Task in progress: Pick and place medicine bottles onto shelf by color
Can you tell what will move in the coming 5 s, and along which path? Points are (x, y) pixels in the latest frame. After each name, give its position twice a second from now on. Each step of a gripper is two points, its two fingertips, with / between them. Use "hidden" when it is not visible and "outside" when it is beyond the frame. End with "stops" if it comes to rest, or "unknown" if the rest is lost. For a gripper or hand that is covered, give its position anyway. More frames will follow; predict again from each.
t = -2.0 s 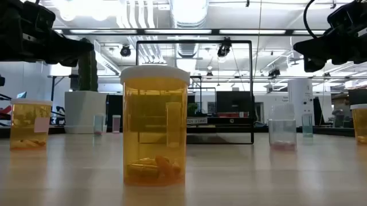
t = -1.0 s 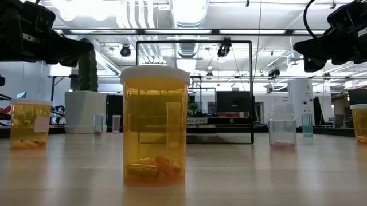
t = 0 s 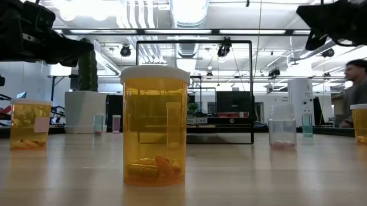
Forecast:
robot's right gripper: (288, 24)/(288, 24) (281, 64)/(281, 64) (278, 67)/(286, 69) (269, 83)/(283, 85) (265, 96)/(281, 98) (259, 111)/(275, 113) (265, 112)/(281, 110) (274, 126)/(286, 123) (258, 111)/(265, 111) (211, 94)/(216, 95) (204, 111)/(209, 111)

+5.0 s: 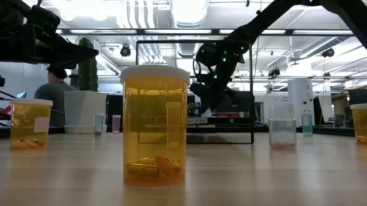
robot's left gripper: (98, 61)/(98, 61) (98, 60)/(98, 60) (99, 62)/(99, 62) (99, 67)/(99, 67) (106, 61)/(106, 61) (117, 69)/(117, 69) (111, 87)/(112, 88) (99, 100)/(106, 104) (94, 108)/(101, 113) (100, 114)/(104, 118) (105, 111)/(107, 113)
robot's right gripper: (204, 111)/(209, 111) (208, 113)/(213, 113) (209, 113)/(217, 113) (207, 99)/(219, 100) (223, 75)/(227, 76) (230, 68)/(230, 68) (229, 67)/(230, 67) (228, 72)/(228, 72) stops

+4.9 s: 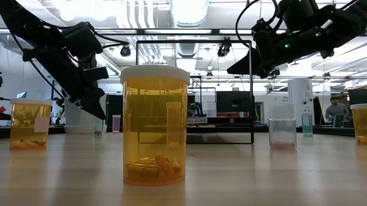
small light blue vial: (98, 125) hidden hidden (192, 108) hidden hidden hidden (190, 109) stops
robot's left gripper: (102, 114)/(104, 116) (131, 86)/(134, 86) (177, 87)/(179, 87) (191, 99)/(193, 99) (188, 101)/(190, 102) (186, 104)/(189, 104) (187, 103)/(189, 103) (186, 102)/(190, 102) (180, 76)/(183, 76) (144, 40)/(144, 40) (82, 58)/(81, 57)

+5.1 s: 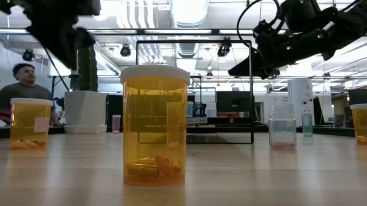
amber pill bottle with pink label: (30, 124) (30, 124) (30, 124) (32, 124) (47, 98) (133, 73) (168, 93) (165, 104) (166, 105) (166, 107) (166, 108)
robot's left gripper: (74, 70)/(71, 69) (62, 88)/(34, 81) (58, 101)/(25, 97) (45, 115)/(9, 113) (55, 86)/(35, 82) (132, 66)/(129, 65) (163, 90)/(164, 89) (165, 101)/(166, 100) (163, 102)/(163, 101) (165, 98)/(165, 97) (165, 55)/(164, 53)

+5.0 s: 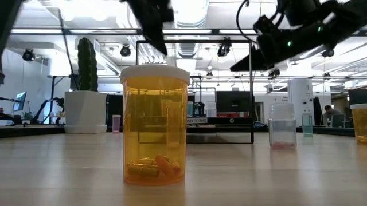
clear bottle with pink pills: (282, 126) (282, 126) (282, 126) (282, 126) (282, 126) (284, 109) (268, 73) (230, 76) (199, 97) (191, 108) (191, 108)
robot's left gripper: (165, 55)/(164, 53) (149, 16)/(149, 16) (116, 16)/(115, 16) (118, 31)/(118, 31) (121, 35)/(121, 35) (121, 36)/(121, 36) (121, 36)/(121, 36) (121, 35)/(121, 35) (122, 34)/(122, 34) (124, 40)/(124, 40) (124, 36)/(124, 36)
robot's right gripper: (231, 68)/(231, 68) (251, 38)/(251, 38) (299, 41)/(295, 43) (286, 83)/(278, 86) (281, 111)/(277, 109) (283, 90)/(279, 92) (287, 46)/(289, 47) (221, 64)/(222, 67) (192, 89)/(193, 90) (188, 100)/(189, 101) (189, 99)/(192, 100)

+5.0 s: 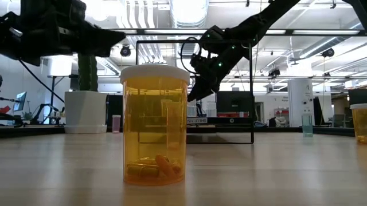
small pink vial: (116, 124) (116, 124) (116, 124) (116, 124) (116, 124) (116, 124) (116, 124) (116, 124) (116, 124) (118, 120) (124, 105)
robot's left gripper: (124, 36)/(124, 36) (106, 1)/(105, 0) (120, 40)/(120, 40) (124, 60)/(125, 60) (123, 78)/(124, 78) (122, 96)/(122, 96) (118, 105)/(115, 106) (118, 114)/(114, 115) (118, 115)/(114, 117) (117, 115)/(114, 117) (128, 90)/(126, 91)
robot's right gripper: (189, 99)/(192, 100) (193, 70)/(195, 72) (222, 42)/(222, 42) (230, 43)/(230, 43) (221, 46)/(221, 46) (219, 52)/(219, 52) (220, 48)/(220, 48) stops

